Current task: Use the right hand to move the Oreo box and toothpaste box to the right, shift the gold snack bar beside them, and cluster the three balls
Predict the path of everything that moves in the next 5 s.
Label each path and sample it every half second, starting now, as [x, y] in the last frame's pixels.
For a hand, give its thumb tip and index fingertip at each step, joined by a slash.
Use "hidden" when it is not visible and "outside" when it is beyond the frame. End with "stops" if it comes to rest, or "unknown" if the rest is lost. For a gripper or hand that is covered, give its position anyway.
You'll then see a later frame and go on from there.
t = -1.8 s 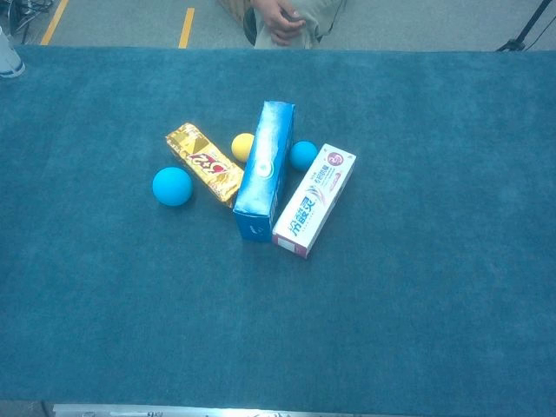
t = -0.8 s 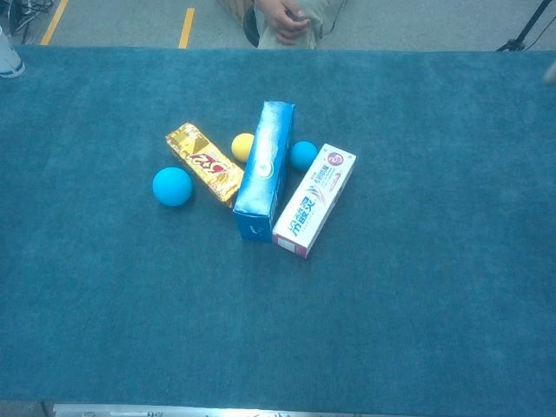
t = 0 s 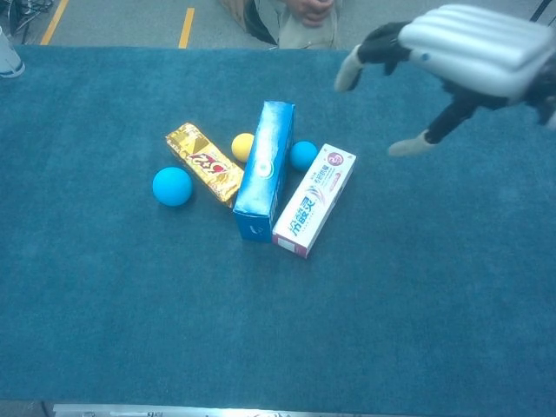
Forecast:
blue Oreo box: [265, 171] [265, 171] [265, 171] [265, 171] [265, 170] [266, 167] [271, 154] [278, 130] [319, 100] [370, 87] [379, 90]
right robot hand: [390, 151]/[338, 89] [331, 171]/[268, 116] [305, 189]/[240, 144] [290, 198]/[227, 160] [283, 202]/[228, 169] [278, 202]/[234, 172] [276, 185]/[245, 155] [283, 158]/[255, 124] [322, 121]/[301, 82] [368, 103]/[355, 62] [372, 103]/[364, 61]

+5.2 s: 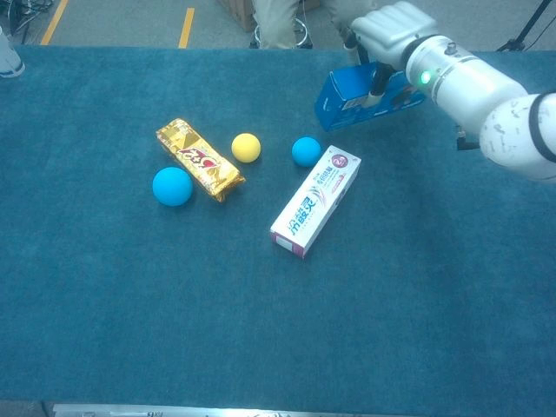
blue Oreo box: [371, 94] [371, 108] stops
white toothpaste box: [315, 201] [315, 201] [315, 201] [315, 201] [315, 201] [315, 201] [315, 201] [330, 201] [367, 184] [385, 177] [383, 177]
right robot hand: [362, 105]/[356, 63] [356, 113]/[338, 70] [347, 103]/[309, 38] [357, 160]/[295, 97] [350, 203]/[278, 146] [336, 222]/[264, 174] [334, 229]/[268, 184] [341, 221]/[306, 188] [376, 202]/[350, 171] [401, 191]/[367, 155] [400, 184]/[354, 139]

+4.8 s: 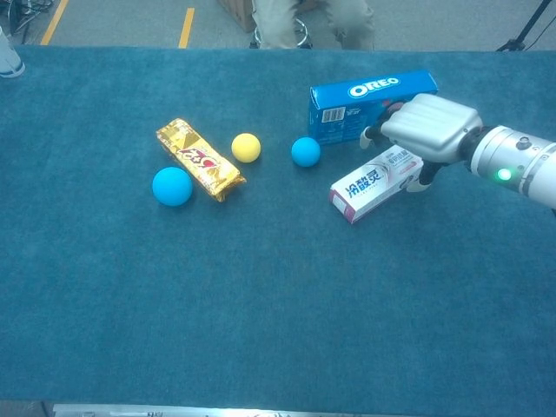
blue Oreo box: [372, 107] [372, 107] [372, 107] [372, 107] [378, 105] [386, 103] stops
small blue ball: [306, 151] [306, 151] [306, 151] [306, 151] [306, 151] [306, 151] [306, 151] [306, 151] [307, 153] [286, 158] [266, 162]
right robot hand: [407, 189]/[363, 147] [388, 176]/[340, 127] [343, 181]/[303, 142] [327, 178]/[294, 141] [329, 170]/[300, 133] [327, 164]/[298, 127] [322, 167]/[294, 130] [316, 170]/[294, 137] [313, 167]/[296, 140] [293, 170]/[275, 144] [275, 174]/[251, 144]

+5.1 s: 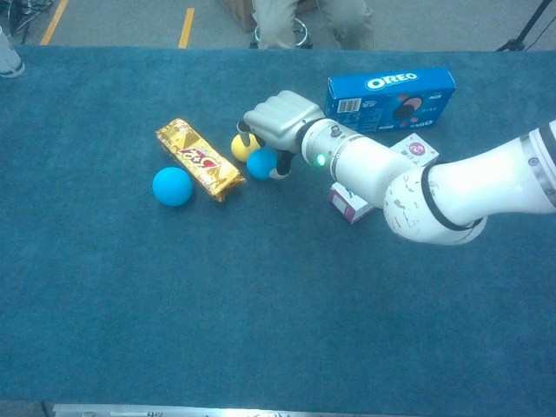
gold snack bar: [199, 160] [199, 160] [199, 160] [199, 160] [199, 160] [199, 160] [199, 160] [199, 160] [198, 160] [195, 162] [184, 137]
small blue ball: [262, 163] [257, 168] [252, 168] stops
yellow ball: [246, 148] [234, 134] [236, 136] [238, 138] [240, 141] [243, 145] stops
left robot hand: outside outside outside [36, 148]/[67, 83] [79, 144]/[118, 84] [125, 137]/[172, 89] [146, 139]/[191, 99] [153, 151]/[196, 117] [158, 158]/[197, 129] [161, 158]/[188, 136] [148, 140]/[170, 116]
right robot hand: [271, 175]/[247, 144] [298, 158]/[264, 112] [374, 130]/[341, 80] [457, 121]/[424, 65] [494, 132]/[459, 73] [496, 147]/[457, 89] [492, 154]/[455, 99] [496, 156]/[461, 101] [501, 155]/[468, 102] [502, 155]/[469, 102] [496, 152]/[463, 98]

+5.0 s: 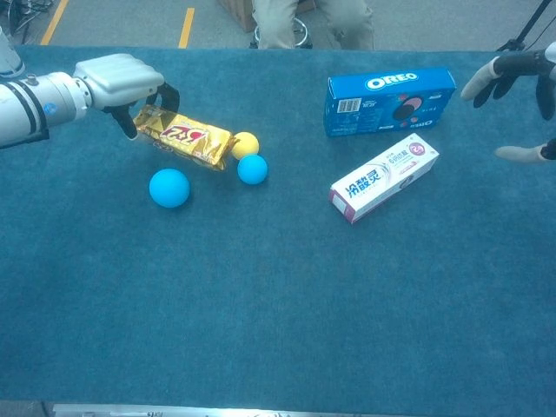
gold snack bar: [184, 137] [202, 139] [243, 158] [258, 189] [265, 219] [268, 231] [268, 231] [268, 231] [268, 231] [268, 231] [263, 233]
left robot hand: [148, 140]/[170, 116] [160, 144]/[184, 118] [198, 164]/[223, 132] [209, 186]/[238, 150] [205, 184]/[247, 127] [143, 140]/[176, 63] [75, 112]/[96, 22] [40, 116]/[54, 20] [23, 129]/[36, 34] [8, 135]/[20, 36] [2, 140]/[14, 43]
right robot hand: [496, 152]/[463, 98] [489, 151]/[455, 97] [480, 161]/[440, 100] [490, 161]/[449, 101] [482, 167]/[439, 109] [441, 193]/[388, 143] [380, 229]/[296, 179] [341, 240]/[242, 202] [335, 239]/[242, 215] [314, 239]/[224, 220] [299, 249]/[207, 230]

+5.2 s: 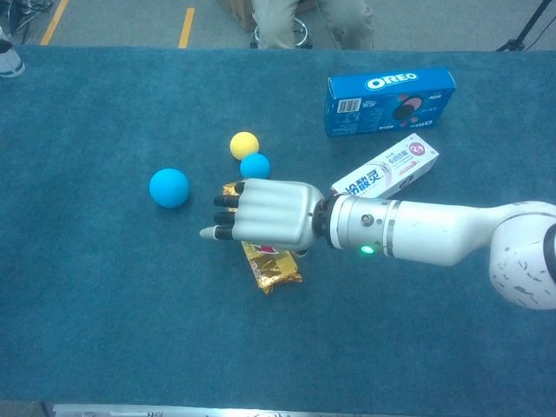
gold snack bar: [261, 234] [271, 236] [299, 205] [373, 170] [431, 154] [445, 173] [447, 189] stops
left robot hand: [0, 142]/[12, 46] [1, 147]/[15, 51] [9, 150]/[26, 54] [25, 153]/[46, 61] [40, 157]/[63, 67] [46, 157]/[70, 68] [40, 154]/[62, 63] [60, 159]/[86, 73] [102, 170]/[135, 95] [162, 176]/[199, 113] [203, 182]/[241, 135]
right robot hand: [294, 253]/[201, 234] [298, 251]/[239, 236] [321, 217]/[270, 196] [395, 185]/[349, 160] [453, 171]/[412, 144] [454, 165]/[398, 112] [408, 165]/[342, 99] [414, 157]/[350, 82] [467, 141]/[405, 50] [504, 132]/[450, 34] [518, 129]/[470, 30]

